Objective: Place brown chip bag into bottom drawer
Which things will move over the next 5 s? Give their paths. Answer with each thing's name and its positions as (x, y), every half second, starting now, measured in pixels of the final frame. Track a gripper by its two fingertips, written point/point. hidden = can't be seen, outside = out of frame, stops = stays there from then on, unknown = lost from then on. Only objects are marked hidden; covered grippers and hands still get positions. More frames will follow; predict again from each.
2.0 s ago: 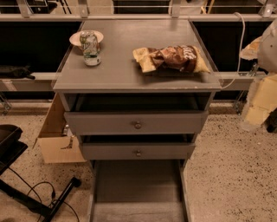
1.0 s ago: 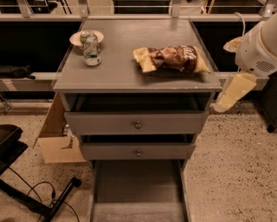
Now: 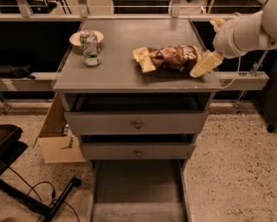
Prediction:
robot gripper: (193, 75)/(211, 21) (188, 61)/(206, 18) (187, 47)/(195, 31) (190, 41)/(191, 38) (190, 41)/(190, 39) (191, 40)/(192, 36) (196, 36)/(197, 28) (191, 58)/(199, 17) (182, 65)/(193, 22) (172, 66)/(182, 35) (168, 64)/(175, 43)

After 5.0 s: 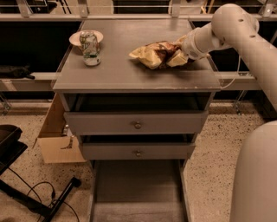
brown chip bag: (168, 55) (172, 50) (184, 39) (202, 39) (213, 64) (213, 93) (196, 114) (197, 112) (193, 122) (183, 155) (171, 181)
robot gripper: (168, 64)/(175, 43) (172, 58)/(179, 39) (184, 46)/(191, 25) (203, 47)/(211, 22) (215, 73)/(223, 47) (214, 101)/(223, 78) (197, 121)/(208, 104) (199, 118)/(209, 101) (195, 128)/(205, 111) (186, 161)/(195, 146) (175, 186)/(182, 173)

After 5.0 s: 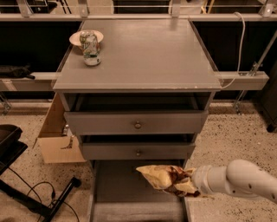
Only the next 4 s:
brown chip bag: (171, 181) (168, 189) (163, 189) (157, 191) (156, 193) (156, 192) (155, 201) stops
robot gripper: (175, 186)/(182, 173) (171, 194)/(179, 181) (165, 194)/(172, 181) (158, 194)/(165, 183) (156, 195)/(163, 185) (155, 194)/(163, 184) (153, 201)/(164, 180) (160, 209)/(171, 180) (168, 217)/(179, 180)

